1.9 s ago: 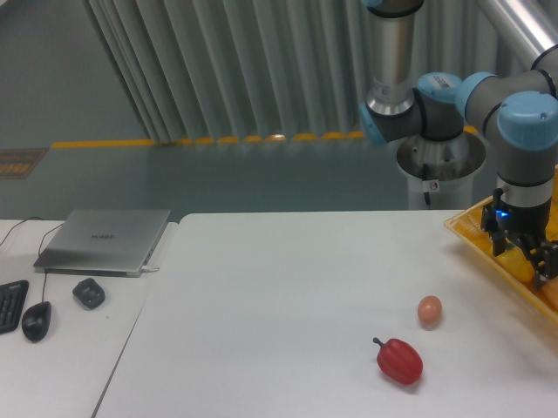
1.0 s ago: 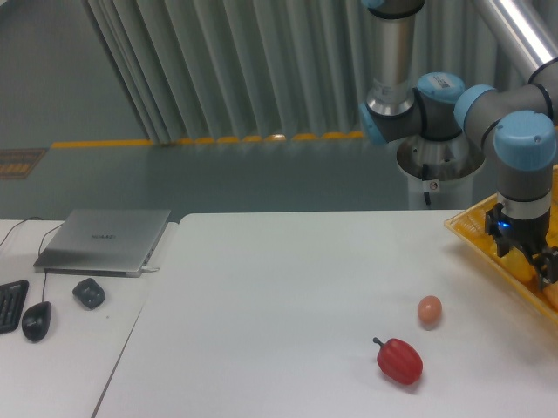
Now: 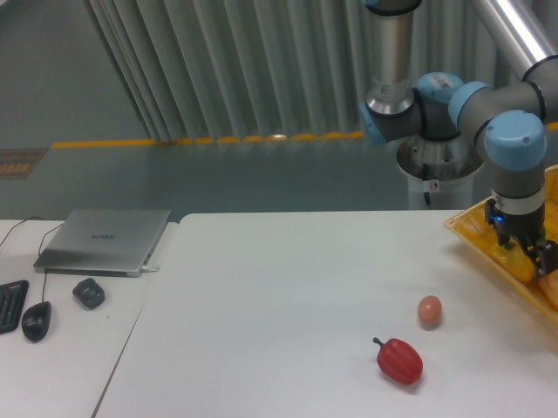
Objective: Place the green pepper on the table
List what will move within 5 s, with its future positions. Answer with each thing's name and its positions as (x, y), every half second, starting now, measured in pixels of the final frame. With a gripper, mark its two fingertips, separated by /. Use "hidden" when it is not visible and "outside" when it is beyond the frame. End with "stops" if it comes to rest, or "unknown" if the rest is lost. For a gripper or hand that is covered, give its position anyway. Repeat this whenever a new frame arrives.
gripper: (540, 274)/(504, 244) (542, 248)/(526, 210) (517, 240)/(528, 201) (507, 243)/(530, 206) (523, 235)/(552, 201) (504, 233)/(533, 201) (510, 225)/(538, 192) (524, 219)/(552, 186) (525, 225)/(552, 192) (527, 232)/(553, 199) (526, 234)/(551, 201)

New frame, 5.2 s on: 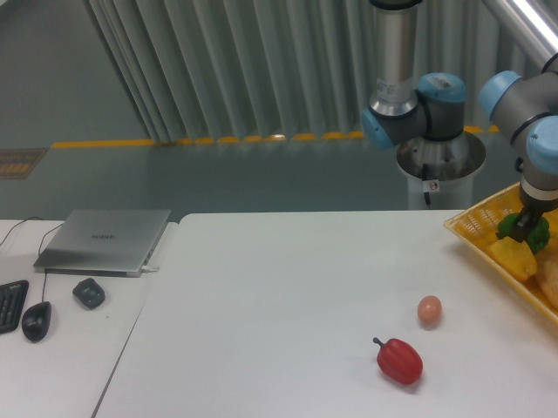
green bell pepper: (525, 232) (524, 233) (526, 232) (534, 230) (543, 224) (531, 223) (502, 230) (472, 242) (470, 276) (476, 303) (483, 327)
gripper: (523, 235)/(548, 202) (520, 238)/(543, 204) (524, 239)/(547, 206) (531, 235)/(543, 214) (547, 230)/(556, 213) (550, 215)/(556, 197) (513, 231)/(511, 214) (484, 232)/(477, 216) (476, 273)/(465, 259) (489, 306)/(477, 292) (494, 324)/(481, 309)

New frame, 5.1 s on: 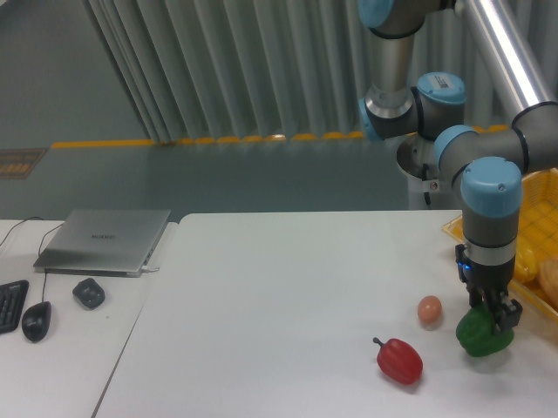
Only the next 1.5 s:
gripper: (494, 326)/(481, 311) (503, 336)/(474, 300) (511, 321)/(480, 287) (515, 304)/(483, 273)

